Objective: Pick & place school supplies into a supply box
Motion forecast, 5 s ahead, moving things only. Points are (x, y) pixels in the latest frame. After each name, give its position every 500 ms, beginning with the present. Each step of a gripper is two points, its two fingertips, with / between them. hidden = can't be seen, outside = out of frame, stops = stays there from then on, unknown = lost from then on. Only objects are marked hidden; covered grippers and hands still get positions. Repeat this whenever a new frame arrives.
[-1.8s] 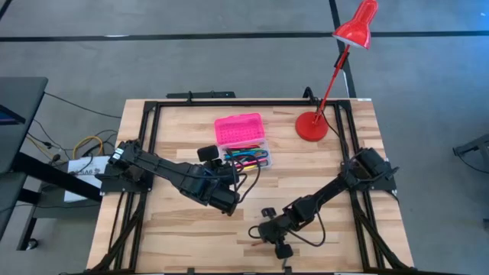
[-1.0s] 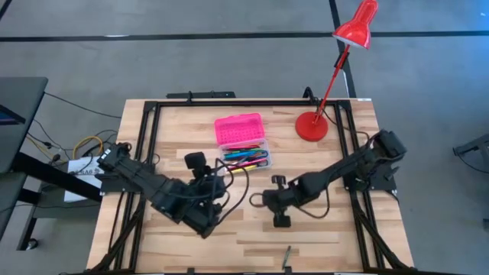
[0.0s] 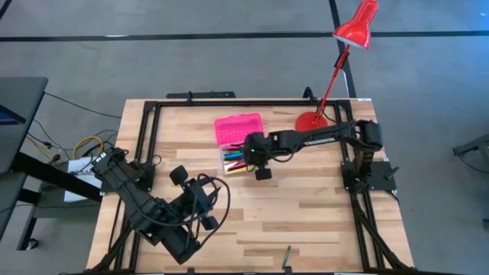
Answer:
robot's left gripper: (215, 178)/(220, 186) (215, 176)/(220, 184) (216, 175)/(221, 182) (218, 164)/(223, 171) (220, 154)/(225, 161) stops
robot's right gripper: (251, 161)/(251, 161) (251, 161)/(251, 158) (256, 176)/(254, 170) (272, 215)/(268, 209) (277, 245)/(272, 239) (282, 256)/(277, 250) (288, 258)/(283, 253) (286, 257)/(281, 252) (286, 260)/(281, 255) (282, 250)/(278, 244) (279, 239)/(276, 232)

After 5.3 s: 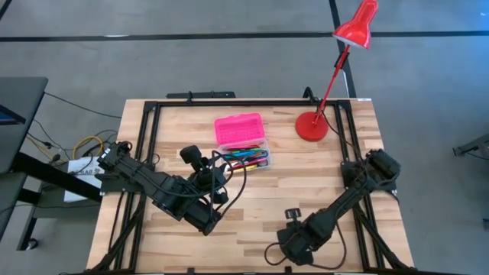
green pen: hidden hidden hidden hidden hidden hidden (254, 162) (242, 135) (240, 142) (237, 150) (236, 152)
robot's left gripper: (221, 155)/(225, 162) (221, 153)/(225, 160) (221, 154)/(225, 161) (216, 152)/(219, 158) (199, 157)/(201, 164) (182, 147)/(183, 153) stops
robot's right gripper: (290, 241)/(288, 234) (292, 234)/(293, 228) (293, 228)/(293, 226) (289, 223)/(289, 223) (287, 222)/(287, 222) (278, 212)/(278, 212) (260, 180)/(260, 180) (249, 153)/(249, 153) (246, 160)/(246, 159) (245, 164)/(245, 160) (246, 164)/(246, 162)

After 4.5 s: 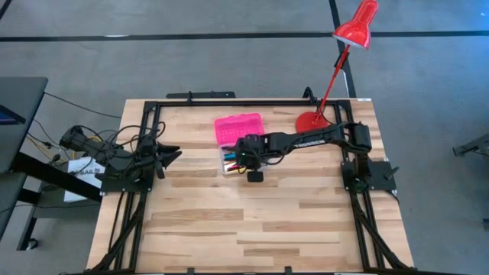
supply box with pink lid: (243, 144) (243, 144) (242, 145) (246, 160) (250, 176) (253, 186) (254, 189) stops
green pen: (237, 150) (236, 152) (235, 154) (241, 171) (246, 188) (250, 197) (253, 199) stops
robot's left gripper: (180, 148)/(182, 152) (181, 148)/(182, 152) (181, 148)/(182, 153) (181, 148)/(182, 153) (181, 148)/(182, 152) (179, 144)/(181, 148) (184, 149)/(187, 153) (204, 154)/(207, 158) (218, 151)/(220, 155) (224, 152)/(227, 156) (224, 157)/(227, 161)
robot's right gripper: (245, 164)/(245, 160) (246, 164)/(246, 162) (246, 170)/(246, 170) (249, 181)/(249, 181) (254, 204)/(254, 204) (256, 220)/(256, 220) (251, 218)/(251, 218) (263, 234)/(263, 234) (275, 236)/(275, 236) (278, 229)/(278, 229) (276, 225)/(276, 225)

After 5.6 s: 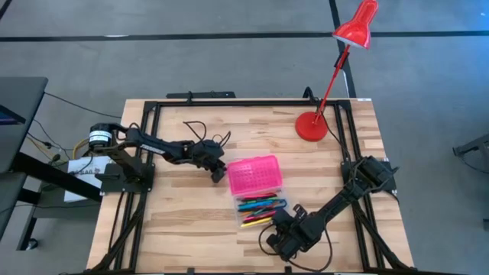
supply box with pink lid: (257, 191) (255, 188) (255, 188) (256, 188) (256, 190) (255, 190) (252, 188) (245, 188) (241, 187) (239, 188) (236, 187)
red pen: (258, 197) (257, 194) (257, 193) (257, 194) (259, 195) (258, 195) (255, 193) (250, 191) (246, 191) (245, 190) (242, 189)
green pen: (258, 199) (258, 196) (258, 196) (258, 196) (259, 197) (258, 197) (256, 194) (251, 193) (248, 192) (247, 192) (244, 190)
robot's left gripper: (226, 164)/(228, 168) (221, 167)/(223, 172) (225, 150)/(228, 154) (233, 151)/(236, 155) (231, 158)/(233, 163) (228, 162)/(230, 166) (219, 166)/(221, 170) (208, 170)/(211, 174) (207, 174)/(210, 179) (206, 179)/(209, 184) (203, 185)/(206, 190)
robot's right gripper: (277, 221)/(277, 221) (279, 214)/(279, 214) (277, 217)/(277, 217) (277, 223)/(277, 223) (278, 219)/(278, 219) (277, 214)/(277, 214) (277, 206)/(277, 206) (272, 196)/(272, 196) (270, 192)/(270, 192) (269, 189)/(269, 189) (268, 184)/(268, 184)

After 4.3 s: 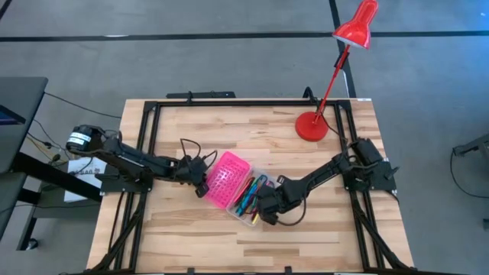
supply box with pink lid: (240, 188) (237, 188) (234, 187) (232, 185) (232, 183) (232, 182) (233, 182) stops
red pen: (246, 191) (243, 190) (240, 188) (238, 186) (238, 184) stops
green pen: (248, 192) (245, 191) (242, 189) (241, 187) (240, 185) stops
robot's left gripper: (207, 177)/(209, 182) (205, 183)/(208, 187) (202, 189)/(206, 193) (200, 189)/(203, 193) (199, 183)/(202, 187) (198, 183)/(202, 187) (198, 183)/(202, 187) (199, 184)/(203, 187) (201, 183)/(204, 187) (203, 175)/(207, 179) (206, 173)/(209, 177)
robot's right gripper: (269, 190)/(269, 190) (269, 187)/(269, 187) (266, 179)/(266, 179) (263, 172)/(263, 172) (262, 175)/(262, 175) (263, 174)/(263, 174) (266, 174)/(266, 174) (267, 174)/(267, 174) (267, 175)/(267, 175) (266, 176)/(266, 176) (260, 177)/(260, 177)

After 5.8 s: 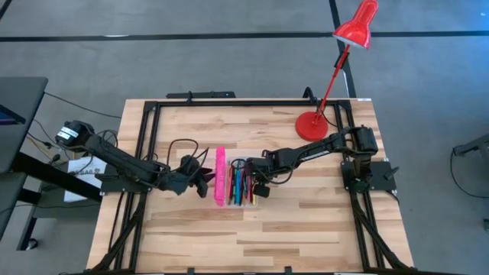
robot's left gripper: (213, 170)/(216, 174) (214, 170)/(216, 174) (215, 168)/(218, 172) (215, 169)/(218, 173) (215, 170)/(218, 174) (215, 167)/(218, 171) (219, 165)/(221, 169) (229, 178)/(231, 182) (231, 177)/(233, 182) (229, 178)/(231, 183) (226, 176)/(229, 181)
robot's right gripper: (258, 176)/(258, 176) (257, 172)/(257, 172) (257, 172)/(257, 172) (257, 170)/(257, 170) (259, 169)/(259, 169) (262, 158)/(262, 158) (260, 152)/(260, 152) (249, 169)/(249, 169) (247, 188)/(247, 188) (246, 189)/(246, 189) (249, 183)/(249, 183)

